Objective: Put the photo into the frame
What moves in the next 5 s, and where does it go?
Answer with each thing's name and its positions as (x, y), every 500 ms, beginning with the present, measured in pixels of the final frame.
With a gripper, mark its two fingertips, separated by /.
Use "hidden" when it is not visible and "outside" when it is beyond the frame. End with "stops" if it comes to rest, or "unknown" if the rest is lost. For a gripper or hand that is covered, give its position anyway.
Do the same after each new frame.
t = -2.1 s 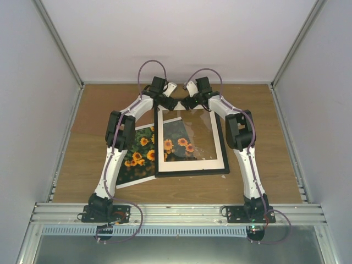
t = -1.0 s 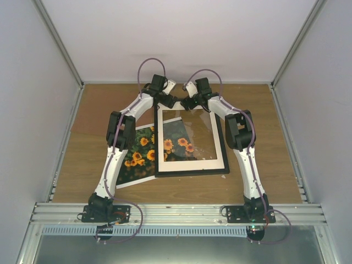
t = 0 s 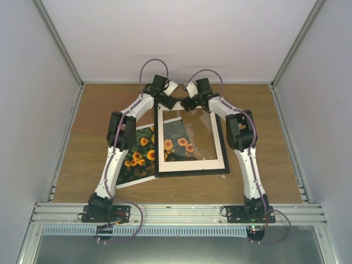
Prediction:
black picture frame with white mat: (189, 135) (189, 135) (189, 135) (189, 137) (189, 139) (189, 139) (189, 139) (192, 139) (197, 138) (198, 143) (196, 148)
sunflower photo: (151, 150) (151, 150) (151, 150) (151, 150) (151, 150) (151, 150) (151, 150) (151, 150) (151, 150) (150, 157) (149, 166)
robot's left gripper: (165, 95)/(177, 104) (164, 94)/(177, 104) (167, 97)/(178, 107) (166, 101)/(178, 110) (153, 96)/(166, 104) (161, 92)/(172, 101) (159, 99)/(170, 107) (157, 98)/(168, 105) (156, 106)/(166, 112) (155, 109)/(164, 114) (155, 112)/(163, 117)
robot's right gripper: (181, 104)/(192, 96) (181, 103)/(192, 96) (181, 104)/(192, 96) (181, 106)/(192, 99) (197, 104)/(208, 98) (206, 109)/(217, 103) (213, 115)/(223, 112) (216, 121)/(221, 120) (221, 114)/(224, 113) (211, 114)/(213, 112) (202, 117)/(204, 115)

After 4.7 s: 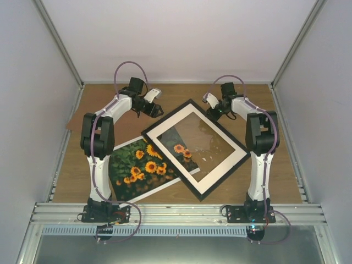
sunflower photo: (149, 163) (150, 169) stops
robot's left gripper: (155, 109)/(163, 114) (157, 117)/(164, 122) (157, 120)/(163, 125) (159, 123)/(162, 126) (159, 123)/(161, 125) (156, 119)/(163, 124) (155, 120)/(162, 124) (160, 108)/(167, 113) (160, 116)/(168, 121) stops
robot's right gripper: (205, 116)/(207, 114) (202, 117)/(204, 115) (202, 117)/(204, 115) (202, 117)/(204, 115) (202, 117)/(204, 115) (202, 117)/(203, 115) (202, 117)/(203, 115) (198, 112)/(204, 106) (226, 143)/(225, 128) (237, 173)/(228, 159) (238, 170)/(230, 160)

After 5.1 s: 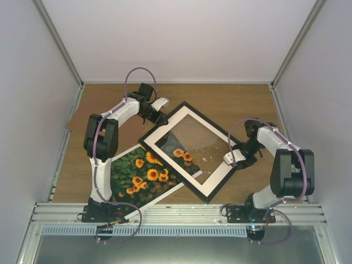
robot's left gripper: (160, 119)/(168, 124) (160, 119)/(168, 124) (160, 118)/(168, 124) (173, 132)/(173, 147) (189, 167)/(180, 179) (190, 181)/(182, 189) (189, 182)/(187, 185) (190, 170)/(182, 181) (178, 165)/(171, 174) (172, 159)/(167, 168) (171, 161)/(167, 167)
robot's right gripper: (238, 170)/(231, 160) (237, 170)/(233, 164) (236, 169)/(233, 166) (235, 170)/(228, 159) (235, 171)/(228, 159) (234, 169)/(227, 158) (233, 168)/(226, 157) (232, 168)/(225, 156) (233, 168)/(225, 155) (233, 168)/(224, 153) (232, 164)/(224, 149)

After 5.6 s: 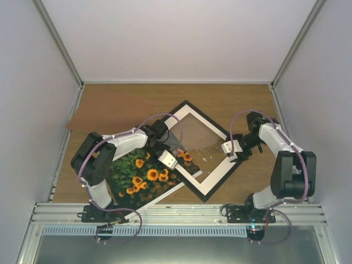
black picture frame with white mat: (195, 148) (195, 148) (195, 148) (195, 148) (195, 147) (198, 142) (201, 133) (201, 133) (200, 134) stops
robot's left gripper: (171, 162)/(167, 168) (171, 164)/(169, 168) (169, 150)/(163, 162) (154, 135)/(155, 147) (143, 137)/(146, 148) (145, 126)/(149, 136) (151, 109)/(157, 118) (134, 116)/(141, 122) (137, 116)/(148, 122) (147, 110)/(160, 109) (149, 113)/(161, 111)
robot's right gripper: (231, 162)/(224, 147) (230, 161)/(224, 146) (227, 149)/(223, 133) (221, 123)/(227, 115) (220, 123)/(228, 119) (222, 128)/(229, 124) (228, 121)/(238, 119) (226, 127)/(235, 127) (228, 121)/(237, 119) (228, 128)/(238, 127) (222, 137)/(230, 136)

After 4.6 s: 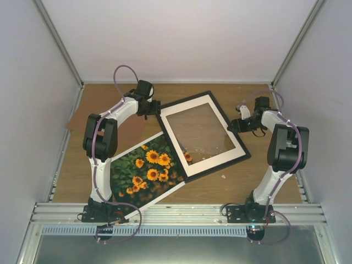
black picture frame with white mat: (200, 134) (198, 136) (196, 137) (194, 139) (192, 140) (191, 141) (191, 141) (197, 138) (205, 135) stops
robot's left gripper: (147, 111)/(160, 110) (149, 113)/(161, 112) (151, 115)/(160, 115) (151, 117)/(158, 117) (153, 116)/(156, 116) (147, 113)/(160, 113) (142, 133)/(149, 140) (158, 130)/(165, 137) (130, 131)/(141, 143) (132, 162)/(135, 180) (127, 126)/(138, 140)
robot's right gripper: (228, 129)/(237, 128) (222, 139)/(229, 137) (221, 142)/(228, 141) (221, 142)/(228, 140) (220, 141)/(227, 140) (221, 131)/(229, 129) (216, 129)/(224, 127) (224, 127)/(231, 126) (203, 116)/(210, 107) (187, 134)/(190, 124) (177, 140)/(178, 129)

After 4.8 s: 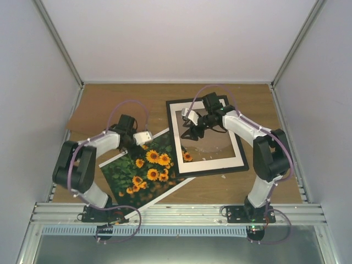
sunflower photo: (150, 170) (150, 170) (150, 170) (150, 170) (150, 170) (133, 149) (118, 100) (138, 100) (165, 109) (191, 118) (196, 121)
robot's left gripper: (136, 139)/(143, 155) (108, 135)/(122, 143) (92, 165)/(104, 165) (99, 167)/(106, 165) (105, 167)/(109, 165) (92, 142)/(92, 141) (94, 92)/(95, 92) (180, 121)/(180, 121) (198, 136)/(198, 136) (204, 137)/(205, 137) (190, 122)/(197, 133)
robot's right gripper: (182, 137)/(184, 127) (172, 154)/(170, 143) (165, 172)/(161, 162) (164, 172)/(161, 163) (158, 170)/(155, 162) (152, 150)/(151, 138) (170, 106)/(175, 97) (199, 111)/(207, 112) (214, 121)/(219, 127) (215, 122)/(217, 125) (220, 123)/(220, 123)

